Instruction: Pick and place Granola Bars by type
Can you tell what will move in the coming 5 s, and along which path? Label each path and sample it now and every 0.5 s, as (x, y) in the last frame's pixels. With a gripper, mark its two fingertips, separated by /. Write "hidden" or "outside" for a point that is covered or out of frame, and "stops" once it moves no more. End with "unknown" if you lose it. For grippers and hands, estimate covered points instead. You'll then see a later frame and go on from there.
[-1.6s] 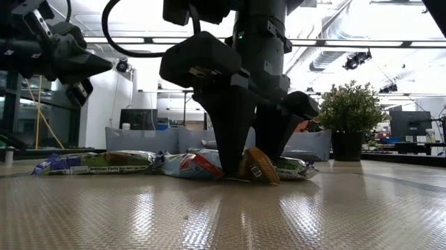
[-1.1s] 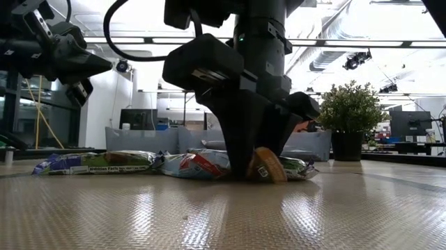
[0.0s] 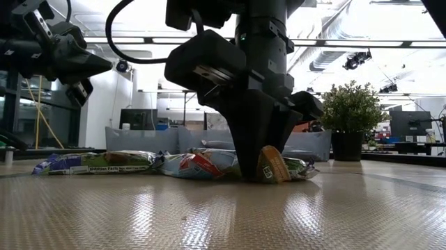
orange granola bar: (268, 165) (209, 124) (162, 92) hidden hidden hidden hidden (195, 26) (212, 68) (219, 96) (218, 113)
robot's right gripper: (254, 185)/(263, 186) (236, 161)/(246, 164) (129, 72)/(139, 84) outside outside outside outside (190, 34)/(192, 37) (216, 73)/(218, 74) (227, 116)/(228, 116) (228, 121)/(229, 122)

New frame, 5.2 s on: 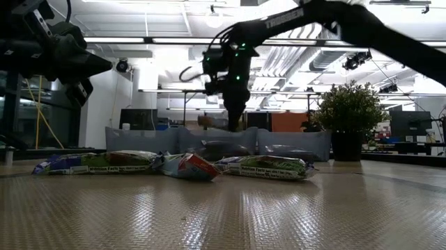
orange granola bar: (220, 125) (223, 137) (223, 142) stops
robot's right gripper: (231, 130)/(231, 130) (237, 141)/(237, 141) (234, 141)/(233, 140) (232, 134)/(231, 133) (217, 101)/(220, 103) (188, 22)/(192, 36) outside outside outside (135, 50)/(163, 68) (175, 97)/(201, 106)

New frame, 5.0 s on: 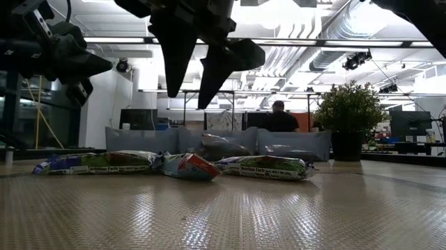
light blue and red granola bar: (190, 166) (190, 166) (190, 166) (190, 166) (190, 166) (190, 166) (190, 166) (190, 166) (190, 165) (184, 156) (162, 127)
robot's right gripper: (175, 97)/(201, 106) (166, 134)/(195, 143) (166, 142)/(195, 152) (161, 153)/(204, 164) (159, 173)/(203, 179) (168, 195)/(208, 196) (175, 199)/(205, 199) (172, 198)/(203, 200) (180, 200)/(200, 200) (179, 178)/(188, 180) (158, 134)/(163, 136)

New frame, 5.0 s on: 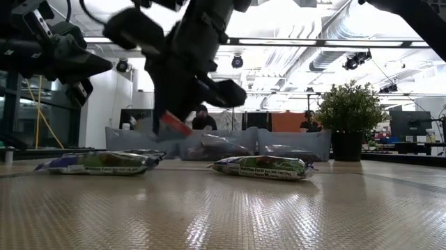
light blue and red granola bar: (162, 127) (86, 46) hidden hidden hidden (228, 26) (263, 65) (281, 93) (286, 114) (284, 131) (283, 144)
robot's right gripper: (158, 134)/(163, 136) (87, 44)/(91, 49) outside outside outside (225, 29)/(226, 29) (265, 69)/(266, 69) (276, 88)/(276, 88) (297, 132)/(297, 132) (289, 145)/(289, 145) (283, 145)/(282, 144)

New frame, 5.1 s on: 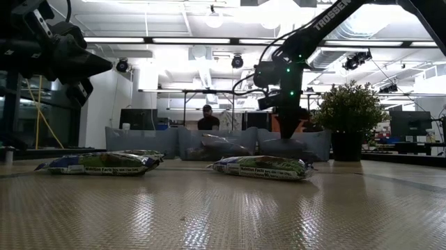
robot's right gripper: (285, 145)/(283, 143) (277, 119)/(277, 119) (263, 72)/(263, 79) (231, 20)/(231, 33) outside/(227, 6) outside outside outside/(306, 0) (341, 10)/(340, 22) (343, 35)/(341, 46) (346, 51)/(345, 53)

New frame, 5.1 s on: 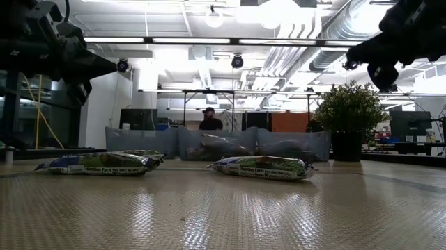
robot's left gripper: (115, 70)/(115, 70) (120, 66)/(120, 66) (121, 59)/(121, 59) (122, 60)/(122, 60) (122, 60)/(122, 60) (122, 60)/(122, 60) (122, 60)/(122, 60) (118, 29)/(118, 29) (133, 6)/(133, 6) (147, 4)/(147, 4) (158, 56)/(158, 56)
robot's right gripper: (347, 53)/(347, 54) (356, 70)/(356, 70) (349, 62)/(349, 62) (349, 65)/(349, 65) (347, 79)/(347, 79) (348, 77)/(348, 77) (347, 73)/(347, 73) stops

